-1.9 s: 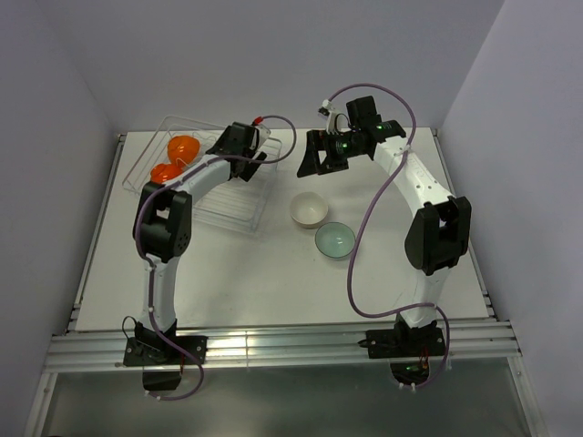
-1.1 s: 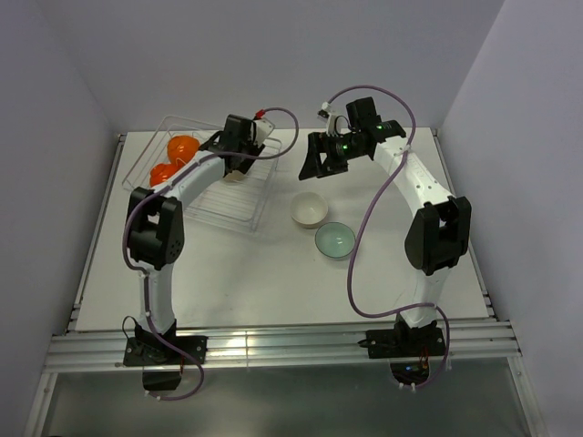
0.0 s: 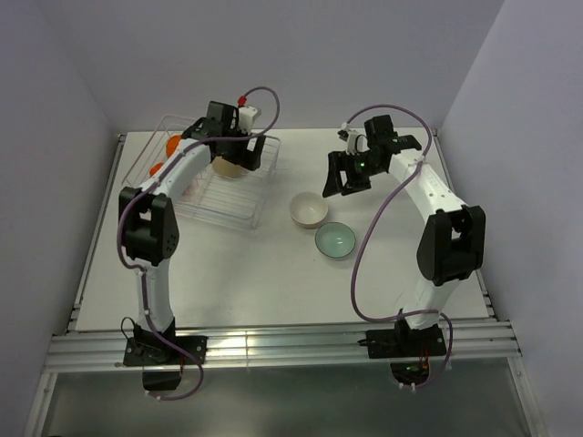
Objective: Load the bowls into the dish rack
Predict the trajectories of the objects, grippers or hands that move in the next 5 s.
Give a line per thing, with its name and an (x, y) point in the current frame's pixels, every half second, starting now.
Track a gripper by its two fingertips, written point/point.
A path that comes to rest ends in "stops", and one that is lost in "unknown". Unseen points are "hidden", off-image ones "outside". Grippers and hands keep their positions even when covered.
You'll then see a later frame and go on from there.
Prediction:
plain tan bowl with cream interior: (309, 209) (309, 209) (309, 206) (310, 186) (309, 164) (297, 167) (289, 171) (286, 174) (286, 175) (276, 176) (237, 170)
robot's left gripper: (235, 154)/(260, 165) (224, 139)/(251, 154) (222, 165)/(249, 177) (223, 168)/(249, 179) (239, 170)/(260, 175) (259, 175)/(271, 171) (267, 180)/(278, 173) (271, 181)/(281, 175) (273, 184)/(280, 178) (262, 184)/(271, 177) (224, 176)/(240, 170)
robot's right gripper: (324, 195)/(342, 194) (320, 200)/(341, 198) (321, 207)/(333, 206) (326, 205)/(326, 205) (322, 162)/(322, 162) (304, 163)/(305, 163) (298, 168)/(299, 168) (296, 169)/(296, 169) (296, 171)/(296, 170) (287, 173)/(302, 167) (287, 173)/(307, 165)

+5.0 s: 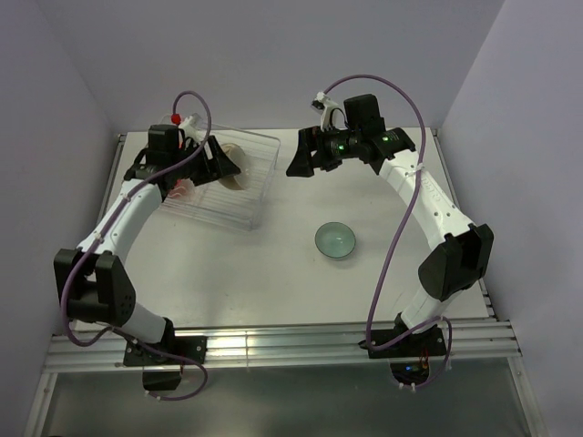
plain tan bowl with cream interior: (234, 169) (207, 175) (208, 184) (212, 189) (216, 188) (221, 190) (226, 193) stops
robot's left gripper: (221, 176)/(239, 170) (197, 177)/(219, 177) (197, 186)/(219, 190) (200, 186)/(222, 196) (204, 184)/(225, 194) (207, 187)/(235, 200) (214, 188)/(241, 201) (216, 188)/(242, 202) (216, 185)/(243, 200) (220, 181)/(240, 189) (212, 171)/(213, 171)
robot's right gripper: (287, 173)/(307, 165) (289, 173)/(309, 165) (289, 174)/(309, 167) (289, 175)/(310, 168) (292, 174)/(313, 167) (293, 174)/(314, 167) (293, 175)/(314, 168) (293, 175)/(315, 168) (294, 175)/(315, 169) (298, 172)/(320, 167) (303, 171)/(323, 167)

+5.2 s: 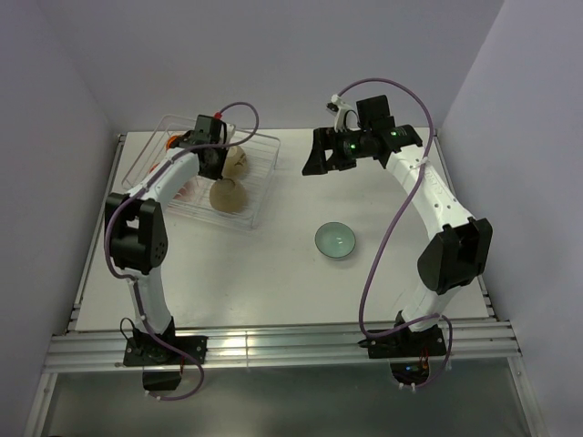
beige bowl with leaf pattern: (230, 161) (230, 161) (230, 161) (230, 161) (230, 161) (230, 161) (230, 161) (230, 161) (230, 161) (234, 162) (242, 163)
plain tan bowl with cream interior: (229, 196) (237, 196) (243, 196) (243, 196) (242, 198) (238, 205) stops
robot's left gripper: (214, 177)/(215, 177) (223, 193)/(223, 194) (229, 169)/(231, 170) (243, 166)/(244, 166) (246, 180)/(247, 180) (247, 188)/(248, 188) (240, 160)/(242, 160) (217, 138)/(218, 139) (214, 152)/(215, 153) (215, 154)/(216, 155) (224, 157)/(226, 158)
robot's right gripper: (304, 172)/(324, 168) (304, 172)/(324, 168) (304, 172)/(324, 168) (307, 170)/(328, 167) (309, 171)/(329, 168) (309, 170)/(329, 168) (309, 170)/(329, 167) (310, 172)/(330, 169) (314, 176)/(335, 173) (326, 181)/(347, 179) (329, 190)/(350, 188)

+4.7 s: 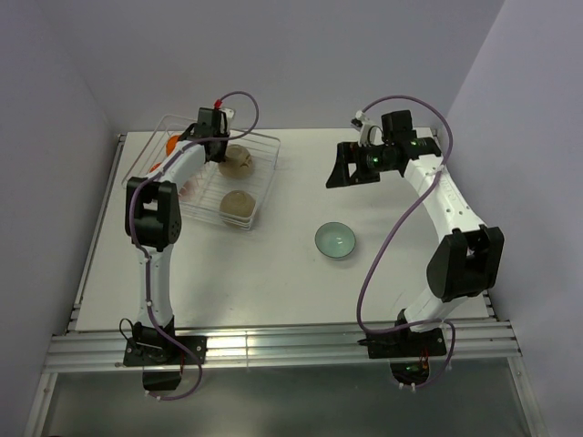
beige bowl with leaf pattern: (236, 162) (246, 164) (254, 166) stops
pale green bowl: (335, 240) (335, 240) (335, 240) (335, 240) (335, 240) (335, 240) (317, 210) (301, 185) (298, 187) stops
robot's left gripper: (217, 157)/(218, 157) (229, 155)/(231, 155) (237, 161)/(240, 162) (221, 144)/(244, 148) (213, 146)/(238, 157) (217, 187)/(239, 194) (237, 174)/(252, 173) (265, 181)/(277, 178) (274, 193)/(284, 186) (279, 191)/(287, 183) (281, 193)/(287, 186)
robot's right gripper: (327, 185)/(348, 183) (331, 191)/(352, 188) (335, 195)/(356, 192) (341, 207)/(363, 203) (347, 237)/(365, 232) (350, 241)/(351, 241) (326, 191)/(326, 191) (309, 183)/(309, 183) (305, 184)/(306, 184) stops

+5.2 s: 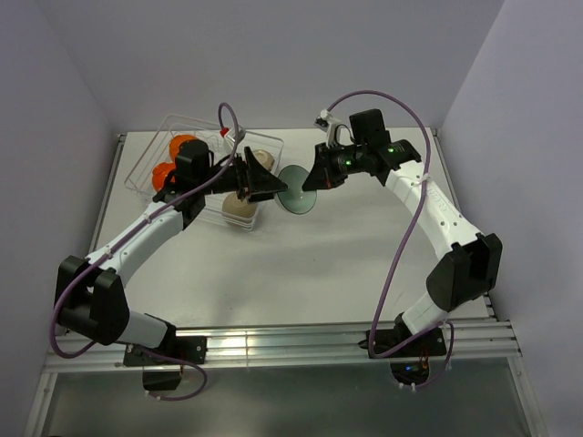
pale green bowl: (295, 189) (294, 192) (280, 186) (244, 169) (211, 159) (208, 169) (215, 173) (218, 175) (221, 174) stops
robot's left gripper: (281, 194)/(287, 186) (280, 196)/(286, 188) (267, 193)/(275, 185) (227, 160)/(243, 156) (199, 159)/(221, 162) (202, 167)/(223, 174) (204, 165)/(224, 175) (205, 167)/(225, 178) (208, 165)/(227, 176) (208, 165)/(228, 177) (209, 165)/(234, 179)
robot's right gripper: (303, 187)/(303, 187) (297, 188)/(306, 183) (294, 189)/(311, 181) (295, 189)/(314, 180) (297, 190)/(316, 180) (298, 190)/(316, 180) (298, 191)/(317, 181) (300, 193)/(319, 183) stops

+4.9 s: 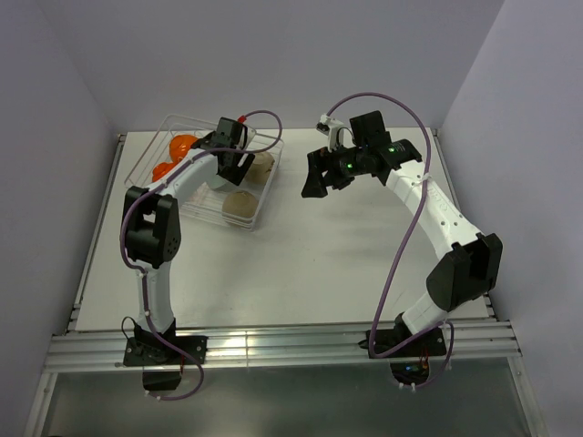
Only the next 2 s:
robot's left gripper: (209, 165)/(233, 179) (214, 165)/(238, 179) (219, 152)/(246, 166) (219, 146)/(247, 158) (199, 208)/(225, 219)
robot's right gripper: (303, 194)/(322, 184) (303, 194)/(322, 184) (309, 189)/(329, 180) (351, 184)/(376, 177) (363, 226)/(390, 219)

